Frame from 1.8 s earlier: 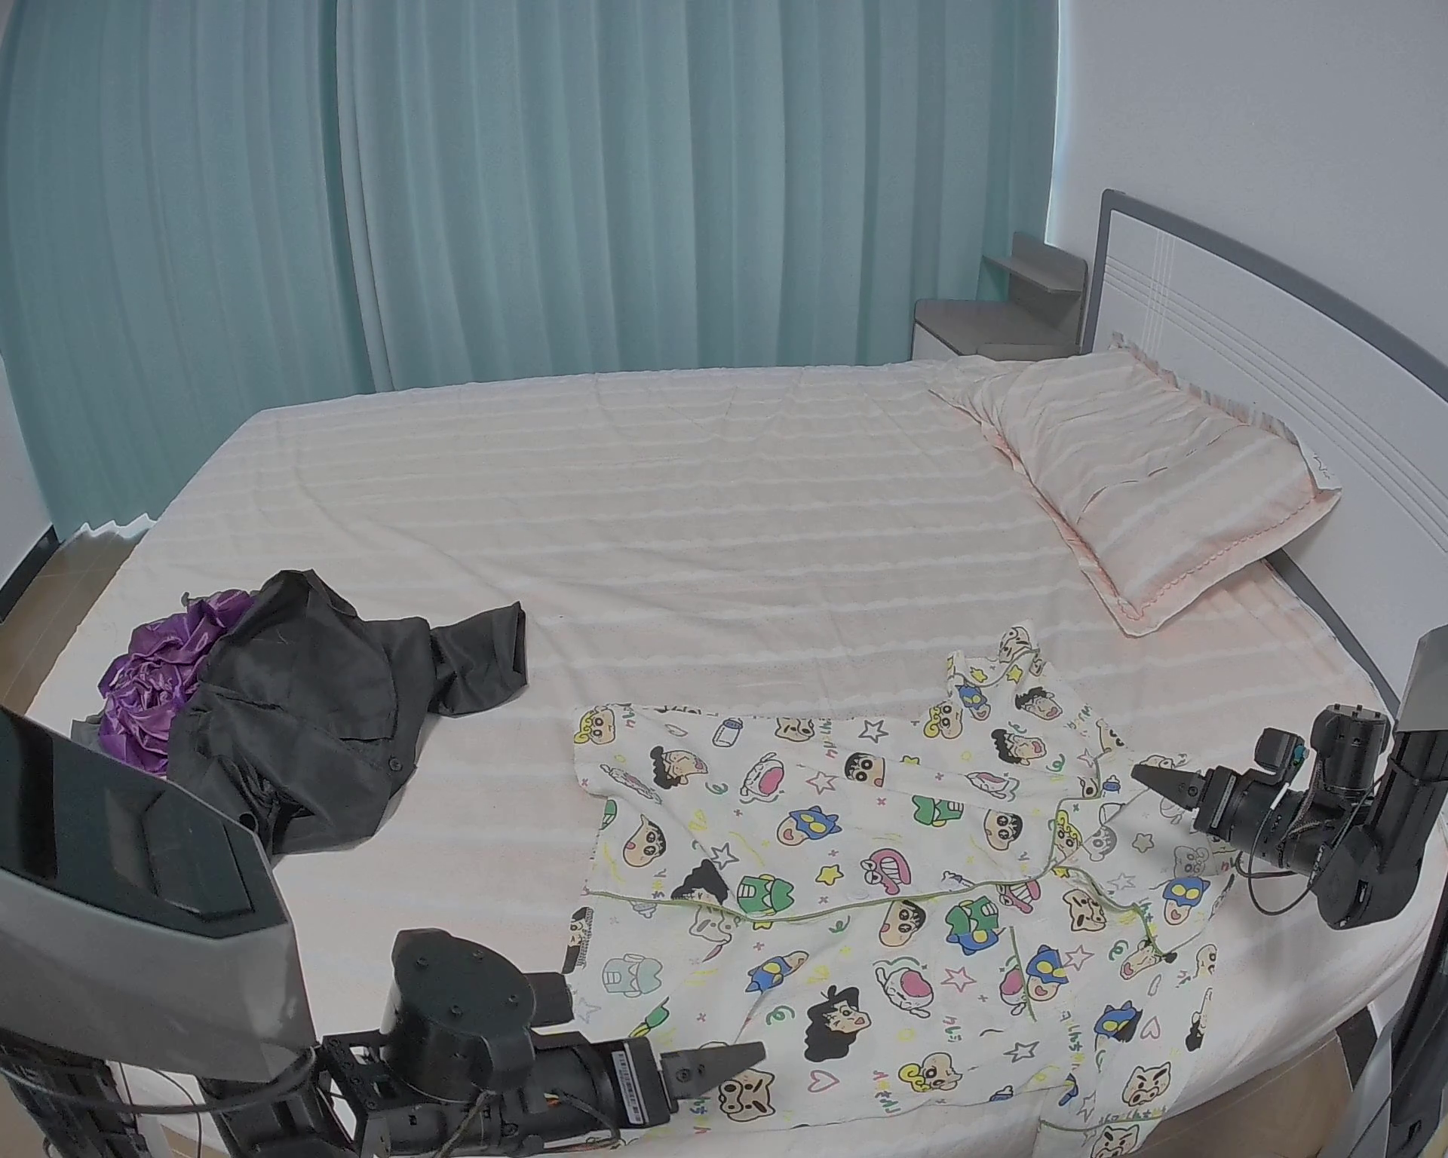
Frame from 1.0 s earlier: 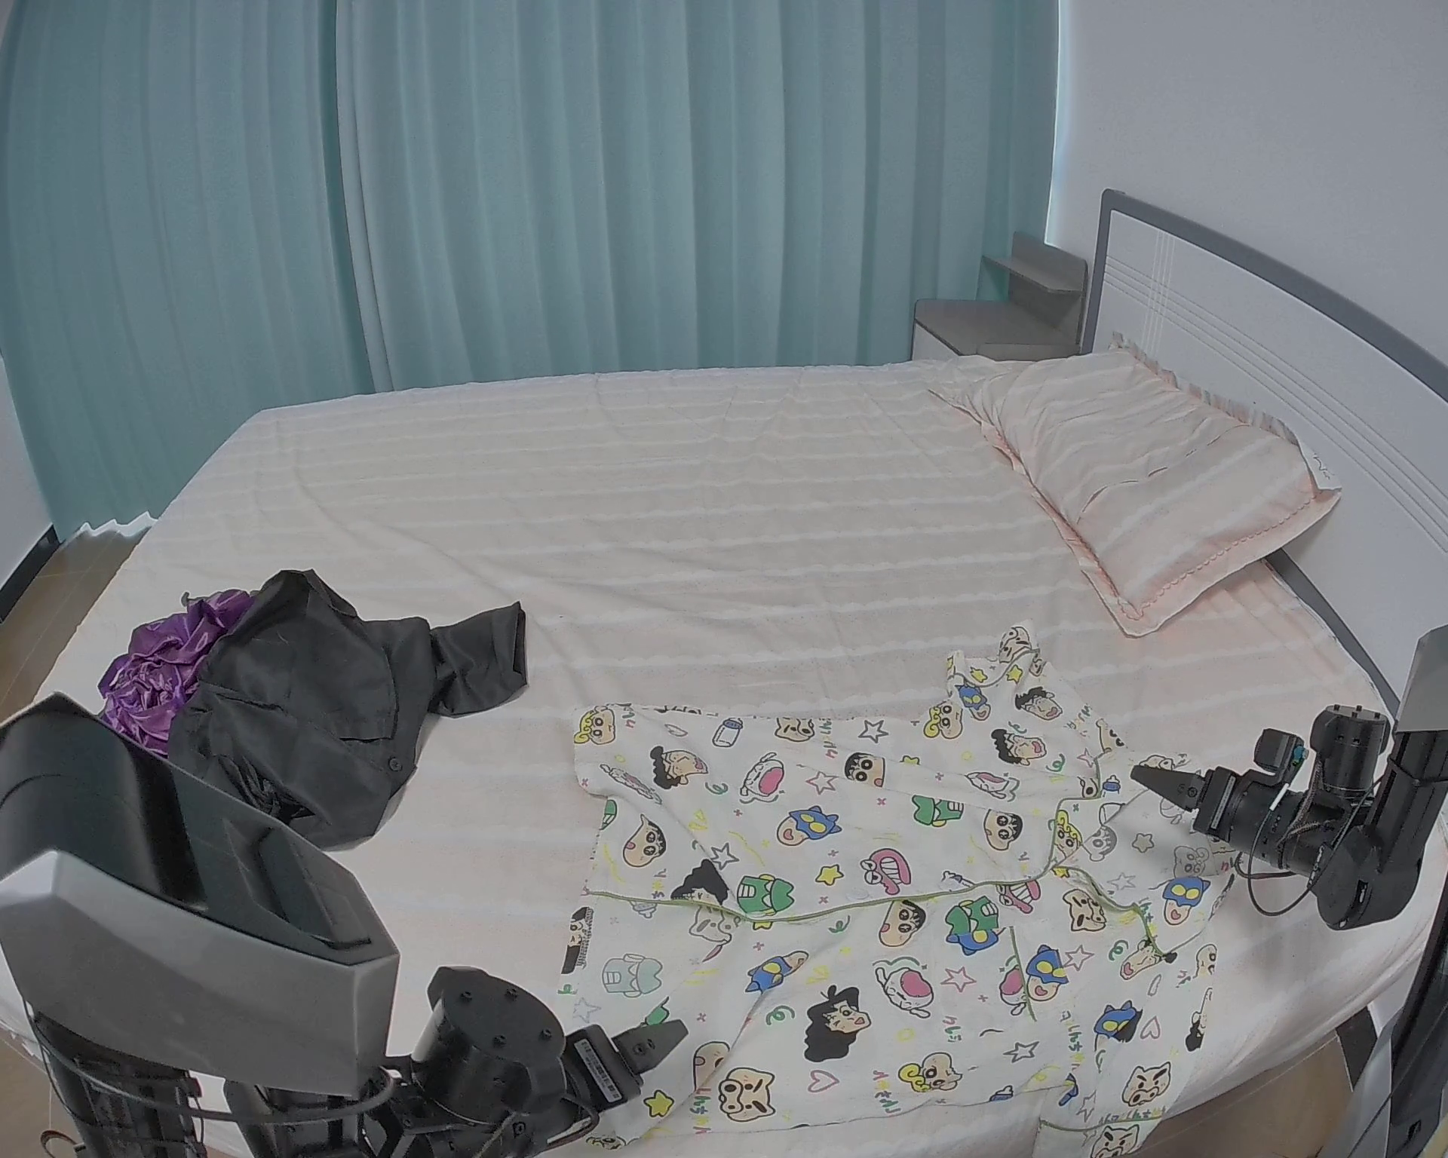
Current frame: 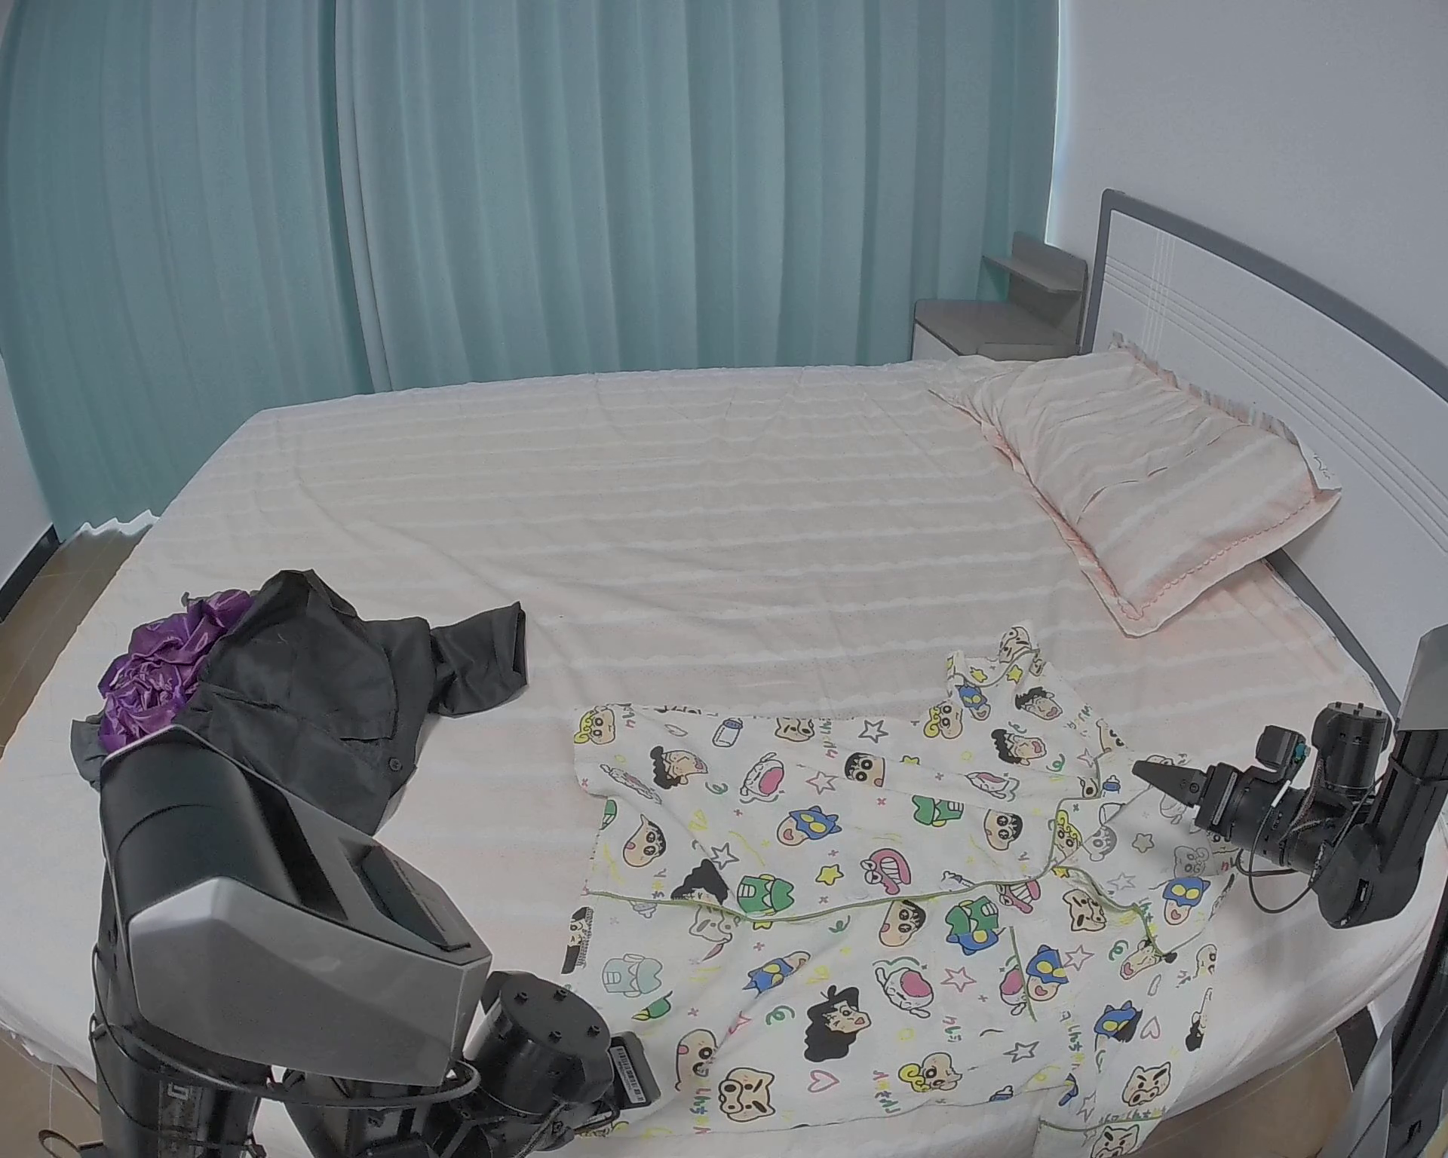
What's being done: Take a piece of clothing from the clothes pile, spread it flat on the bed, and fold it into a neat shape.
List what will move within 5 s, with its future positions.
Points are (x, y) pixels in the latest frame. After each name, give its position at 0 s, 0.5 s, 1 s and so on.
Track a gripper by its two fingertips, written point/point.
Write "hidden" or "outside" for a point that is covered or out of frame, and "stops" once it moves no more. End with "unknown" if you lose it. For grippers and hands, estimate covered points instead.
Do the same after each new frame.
robot's left gripper: (626, 1043)/(635, 1041) (605, 964)/(610, 963) (554, 946)/(625, 929) (553, 945)/(640, 908) (558, 938)/(647, 916) (589, 941)/(670, 913) (623, 1001)/(712, 996) (644, 1046)/(742, 1060) (636, 1067)/(739, 1095) (637, 1088)/(740, 1121) (612, 1112)/(718, 1145)

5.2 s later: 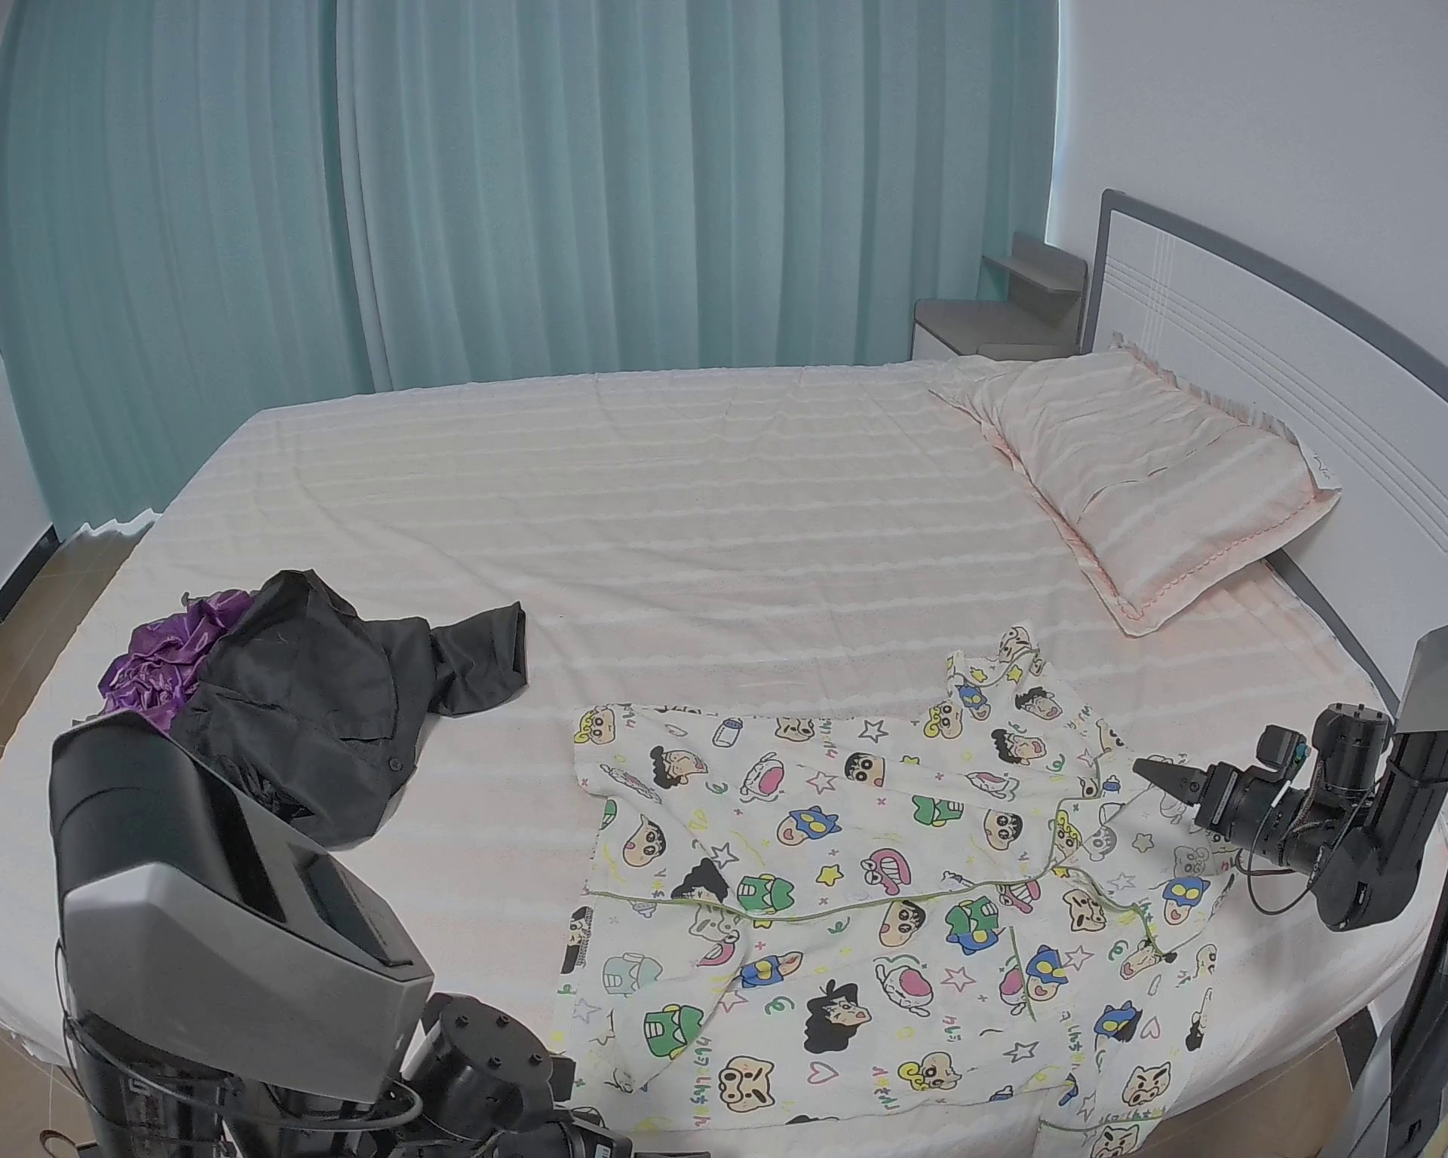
robot's left gripper: (597, 1120)/(703, 1156) (597, 1066)/(704, 1067) (596, 1025)/(702, 1014) (612, 1003)/(692, 991) (624, 984)/(629, 983) (588, 916)/(593, 915) (568, 891)/(572, 890) (527, 875)/(611, 854) (494, 899)/(570, 844) (505, 920)/(572, 856) (509, 933)/(572, 866)
robot's right gripper: (1140, 765)/(1184, 787) (1139, 765)/(1184, 787) (1138, 765)/(1183, 787) (1138, 765)/(1183, 787) (1138, 765)/(1183, 786) (1138, 765)/(1183, 786) (1138, 764)/(1183, 786) (1143, 759)/(1187, 781) (1148, 712)/(1194, 744) (1074, 649)/(1128, 681) (1038, 674)/(1097, 698)

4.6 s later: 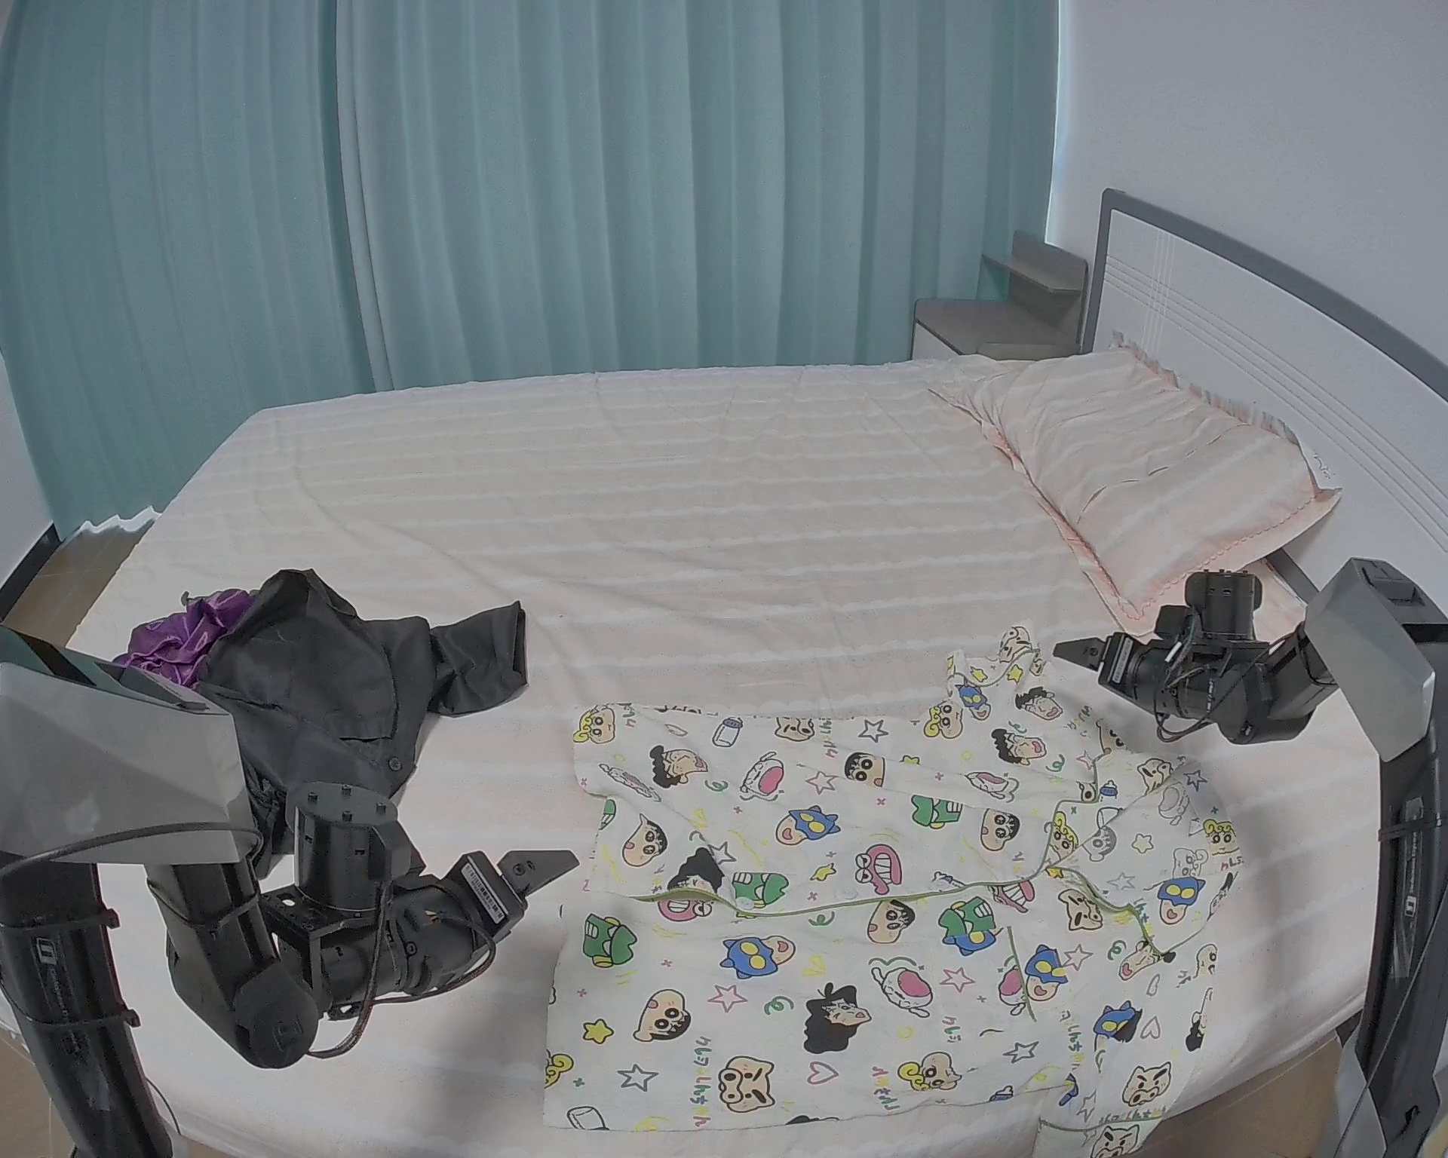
robot's left gripper: (506, 925)/(572, 860) (509, 934)/(572, 867) (509, 935)/(572, 867) (508, 935)/(572, 868) (508, 934)/(572, 867) (516, 905)/(579, 836) (572, 873)/(642, 808) (631, 872)/(713, 815) (715, 909)/(810, 866) (667, 893)/(763, 853) (577, 851)/(659, 786)
robot's right gripper: (1060, 652)/(1115, 684) (1035, 679)/(1094, 702) (1070, 689)/(1073, 690) (1095, 658)/(1098, 660) (1103, 639)/(1106, 641) (1122, 625)/(1175, 663) (1173, 664)/(1221, 709) (1181, 723)/(1229, 768) (1195, 738)/(1237, 784) stops

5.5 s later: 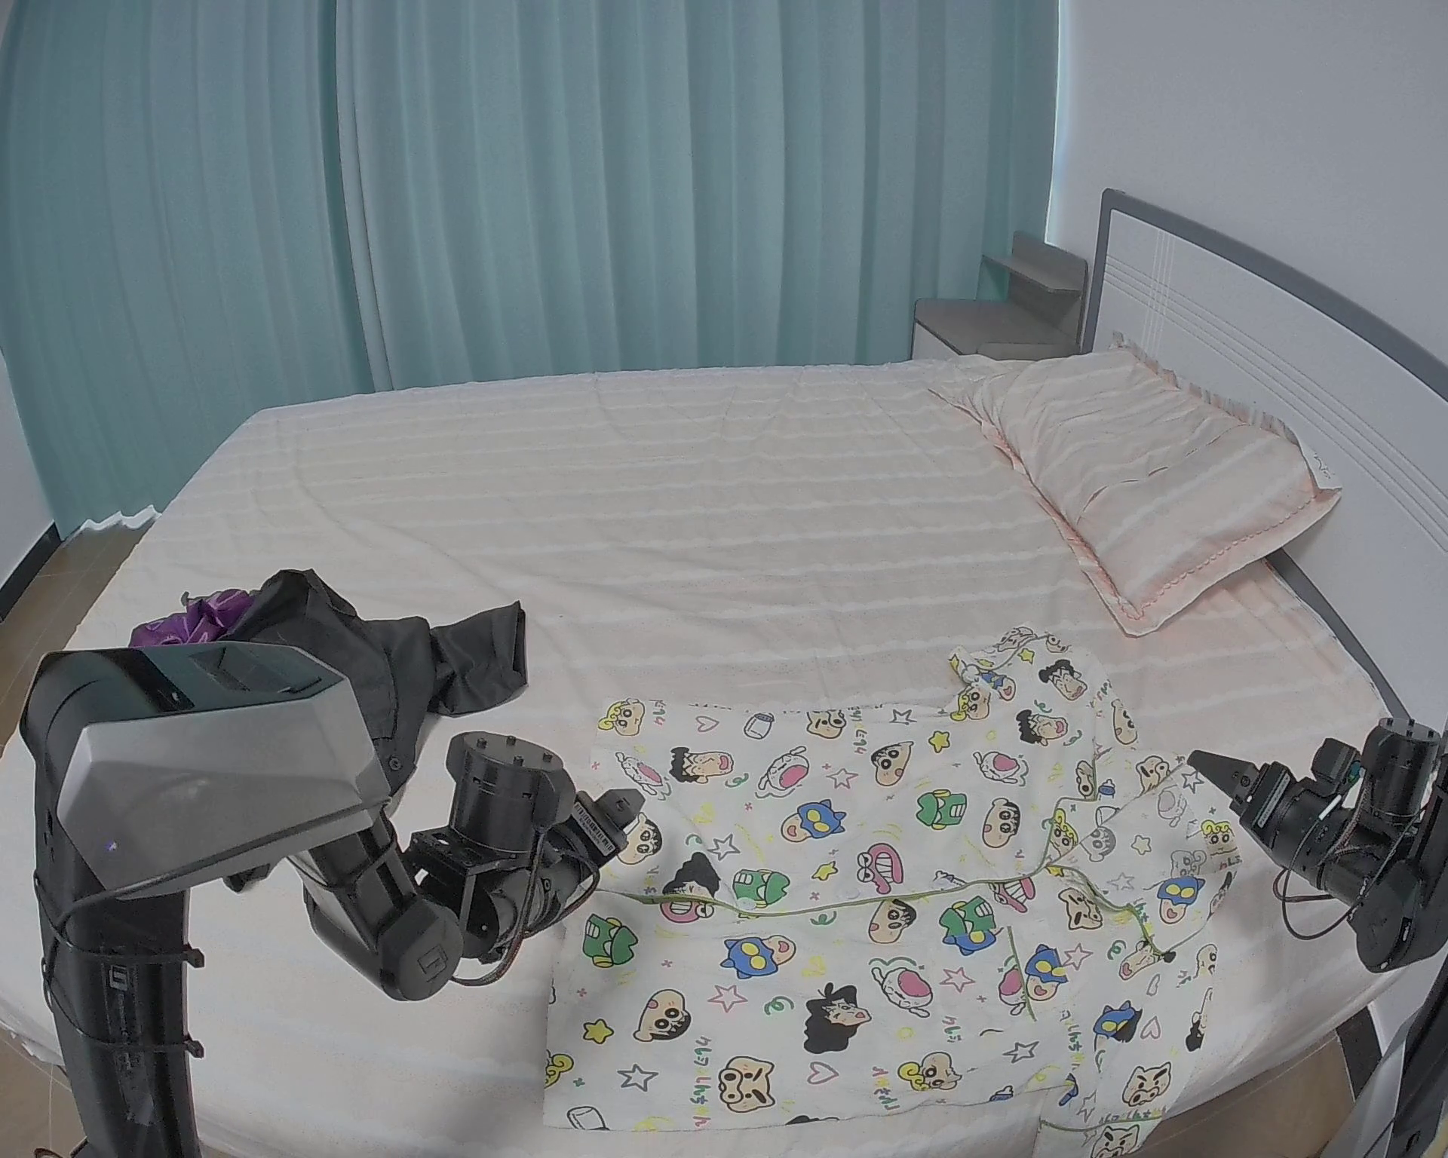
white cartoon-print pajama shirt: (898, 907) (898, 907) (898, 907) (898, 907) (898, 907) (896, 907) (895, 907) (893, 907) (892, 905) (890, 892) (887, 861)
robot's left gripper: (555, 863)/(634, 799) (541, 868)/(627, 830) (579, 872)/(642, 851) (581, 875)/(586, 873) (562, 858)/(645, 830) (602, 854)/(629, 845) (596, 859)/(600, 857) (562, 864)/(567, 863) (549, 870)/(575, 864) (481, 906)/(570, 861) (514, 1009)/(604, 953)
robot's right gripper: (1195, 758)/(1236, 803) (1192, 763)/(1232, 808) (1191, 767)/(1231, 811) (1191, 767)/(1232, 811) (1192, 767)/(1232, 811) (1191, 767)/(1231, 812) (1191, 767)/(1231, 812) (1191, 771)/(1231, 816) (1191, 774)/(1230, 819) (1188, 791)/(1230, 834) (1194, 803)/(1238, 843)

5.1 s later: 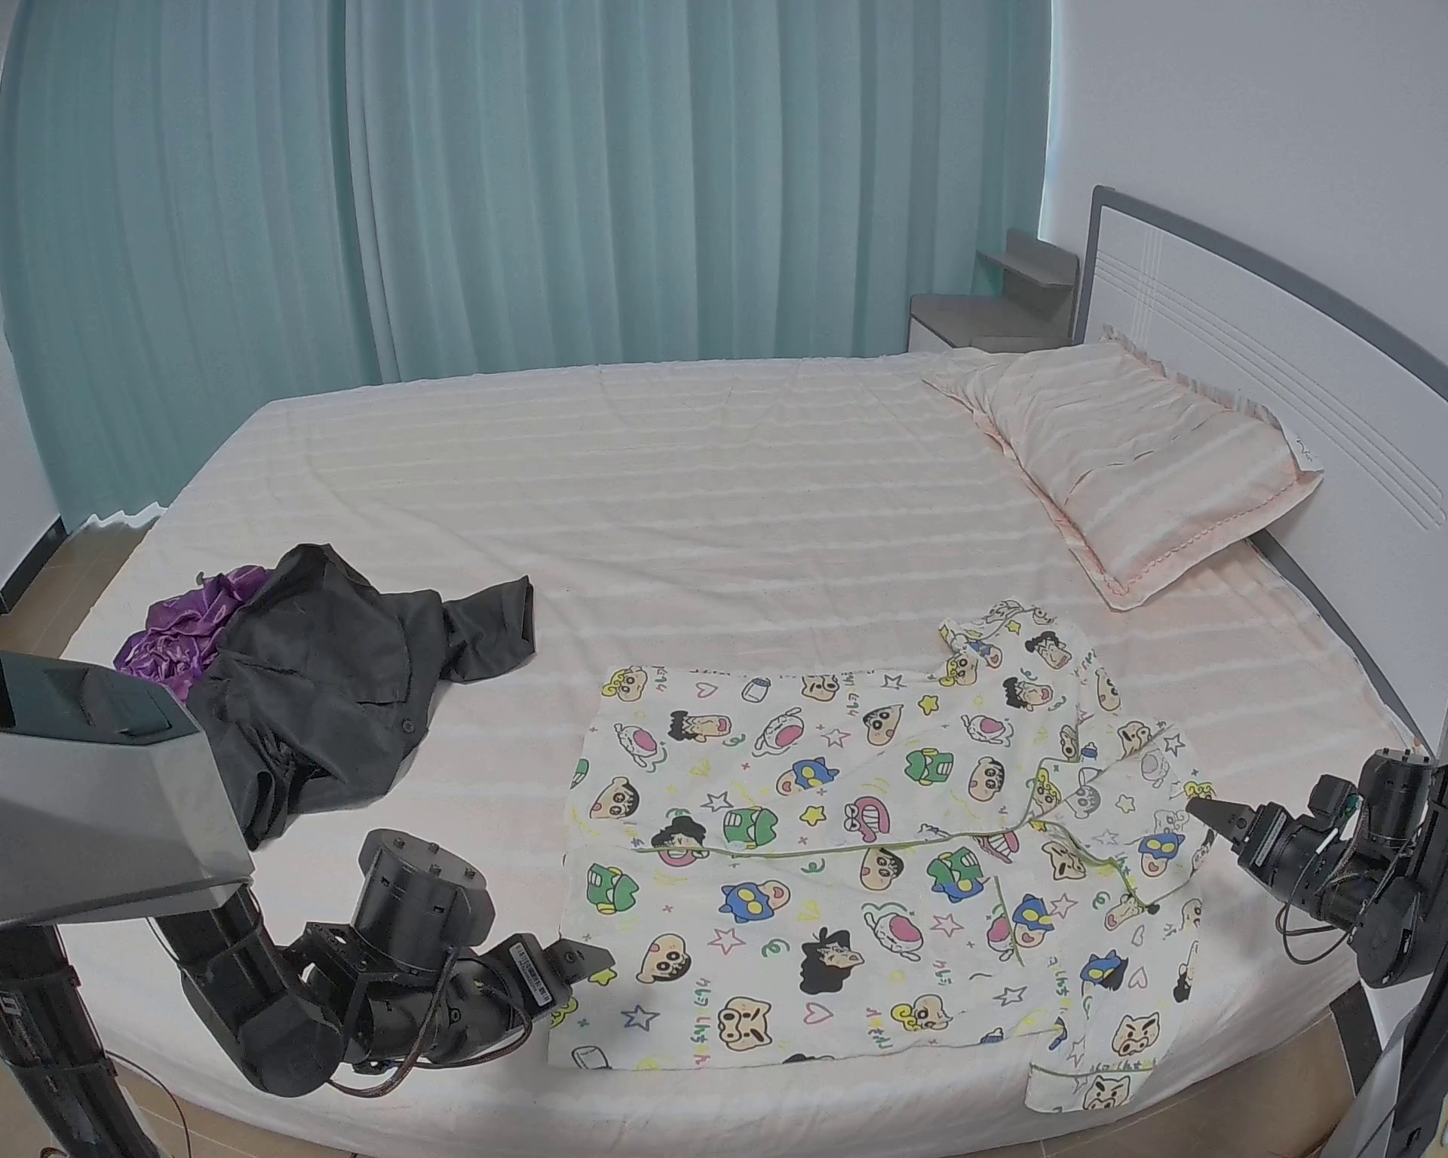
white cartoon-print pajama shirt: (887, 857) (885, 814) (885, 794) (885, 794) (889, 787) (894, 777) (896, 772) (895, 764) stops
robot's left gripper: (514, 1015)/(606, 960) (526, 1018)/(621, 968) (545, 988)/(652, 961) (565, 975)/(668, 946) (588, 931)/(593, 929) (578, 861)/(582, 858) (568, 873)/(571, 870) stops
robot's right gripper: (1194, 805)/(1238, 845) (1184, 828)/(1231, 864) (1184, 827)/(1231, 862) (1183, 827)/(1230, 862) (1171, 844)/(1221, 870) (1130, 866)/(1187, 881) (1104, 866)/(1155, 877) (1144, 813)/(1148, 814) (1134, 787)/(1165, 797) (1185, 785)/(1237, 812) (1157, 865)/(1211, 873)

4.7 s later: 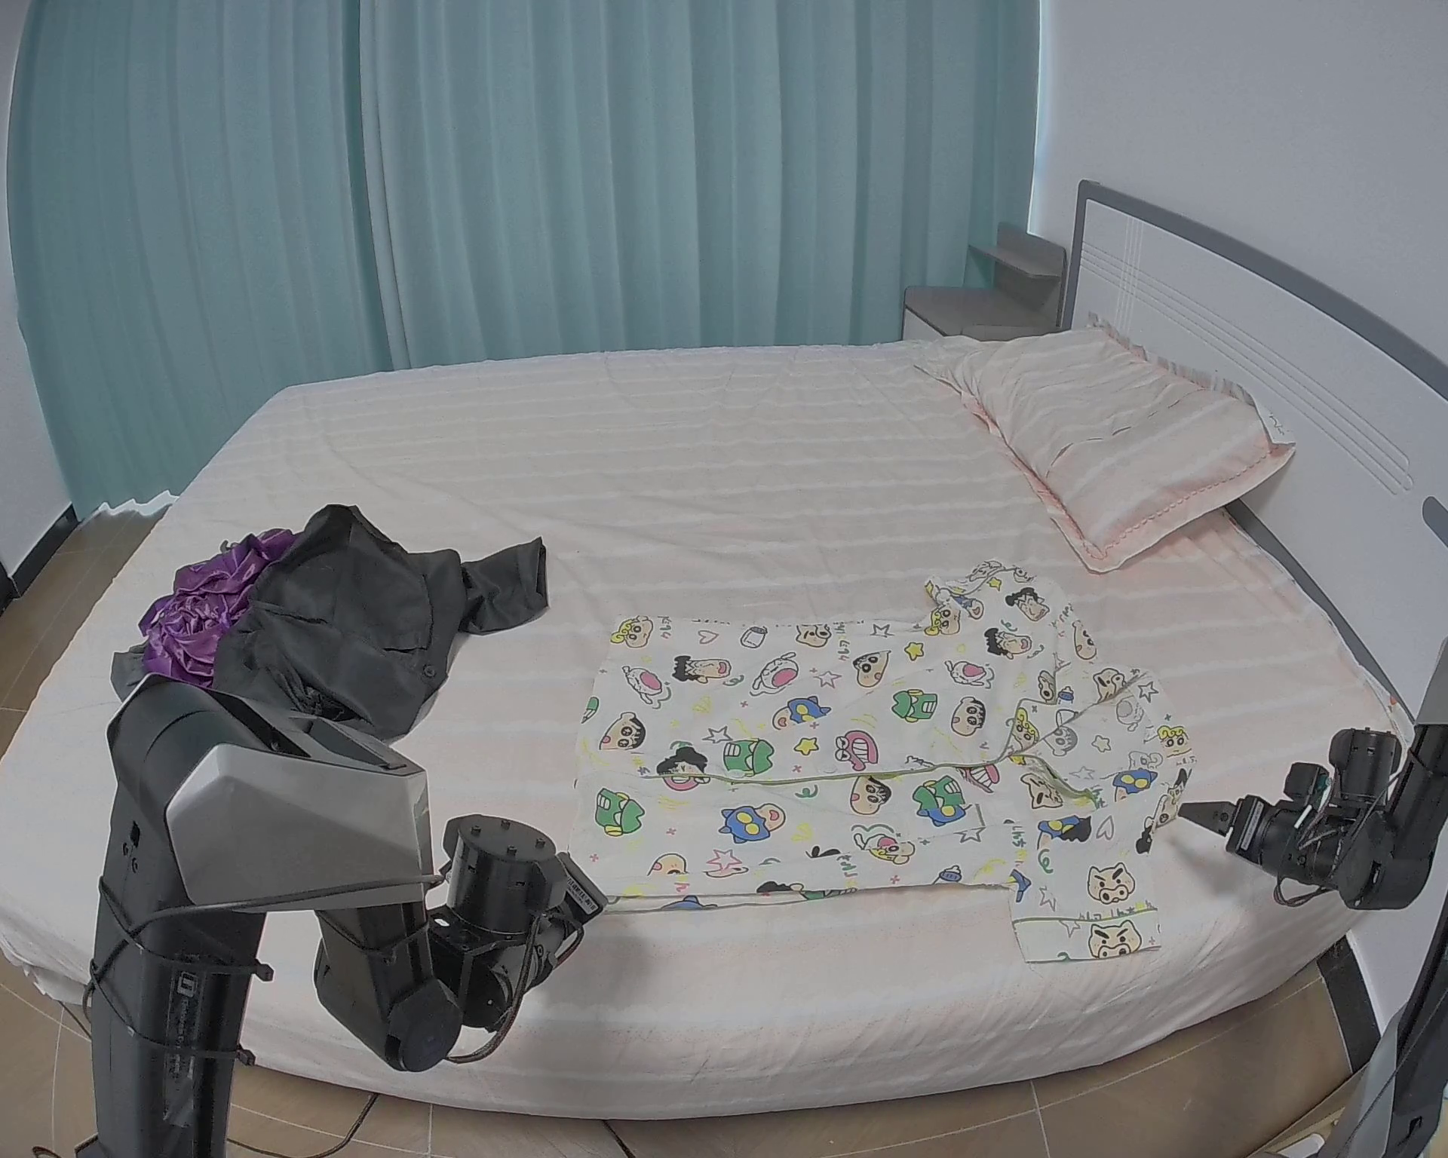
white cartoon-print pajama shirt: (894, 758) (894, 758) (894, 758) (894, 758) (894, 759) (894, 761) (893, 764) (892, 776) (890, 788) (888, 803) (887, 812)
robot's left gripper: (565, 879)/(568, 877) (565, 880)/(568, 877) (564, 880)/(568, 877) (564, 880)/(568, 877) (564, 880)/(568, 877) (564, 880)/(567, 877) (564, 882)/(567, 879) (555, 878)/(559, 875) (548, 930)/(552, 928) (549, 961)/(554, 959) (542, 995)/(547, 994)
robot's right gripper: (1182, 810)/(1231, 837) (1122, 914)/(1180, 908) (1089, 939)/(1149, 928) (1127, 927)/(1134, 926) (1141, 929)/(1145, 929) (1106, 933)/(1168, 927) (1112, 934)/(1118, 933) (1143, 937)/(1146, 937) (1174, 946)/(1177, 946) (1198, 983)/(1200, 982) (1207, 1001)/(1210, 1000)

